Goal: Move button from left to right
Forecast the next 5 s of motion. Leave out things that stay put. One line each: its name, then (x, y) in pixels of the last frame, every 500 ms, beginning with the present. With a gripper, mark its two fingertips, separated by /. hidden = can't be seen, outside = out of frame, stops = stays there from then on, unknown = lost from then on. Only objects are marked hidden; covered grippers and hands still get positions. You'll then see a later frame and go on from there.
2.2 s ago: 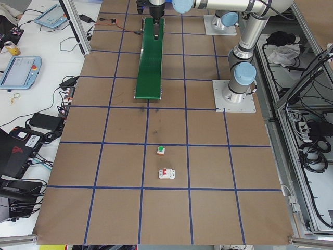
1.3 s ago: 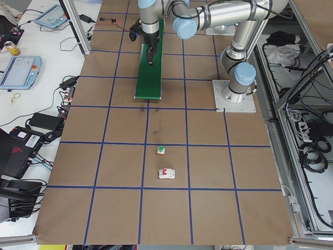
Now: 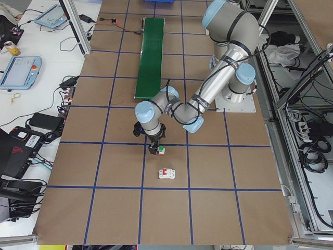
green push button: (161, 151) (161, 150) (161, 150) (161, 144) (159, 126) (156, 112) (151, 100) (147, 88) (147, 88) (145, 86) (144, 84)
robot's left gripper: (157, 152)/(163, 138) (158, 155)/(162, 141) (160, 153)/(161, 148) (161, 150)/(161, 150) (159, 132)/(159, 132) (149, 93)/(149, 93) (147, 83)/(147, 83) (146, 87)/(146, 87) (146, 90)/(146, 88) (142, 95)/(143, 84) (143, 79)/(144, 68)

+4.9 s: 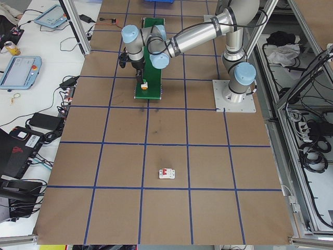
green push button: (144, 85) (145, 79) (145, 72) (146, 67) (146, 61) (147, 56) (148, 51) (148, 46) (148, 41) (149, 37) (149, 32)
robot's left gripper: (142, 85)/(143, 74) (148, 56)/(150, 45) (156, 45)/(158, 35) (160, 45)/(162, 34) stops
robot's right gripper: outside outside outside outside (153, 9)/(153, 1) (149, 16)/(150, 10) (149, 14)/(151, 10) (148, 17)/(152, 13) (147, 19)/(150, 15) (147, 25)/(150, 20) (148, 30)/(151, 26)

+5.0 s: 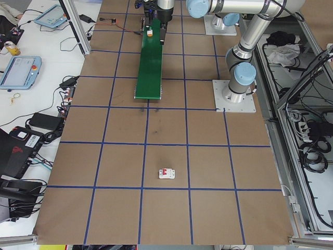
green push button: (149, 32) (150, 29) (150, 24) (146, 8) hidden hidden hidden hidden hidden hidden hidden
robot's left gripper: (162, 44)/(163, 33) (162, 45)/(164, 35) (166, 46)/(168, 36) (166, 50)/(168, 41) (160, 52)/(162, 43) (159, 51)/(162, 42) (160, 48)/(163, 39) (161, 48)/(163, 39) (161, 47)/(163, 38) (161, 45)/(164, 36) (162, 42)/(165, 33)
robot's right gripper: (148, 31)/(151, 26) (150, 32)/(151, 29) (150, 27)/(150, 27) (145, 12)/(145, 12) outside outside outside outside outside outside outside

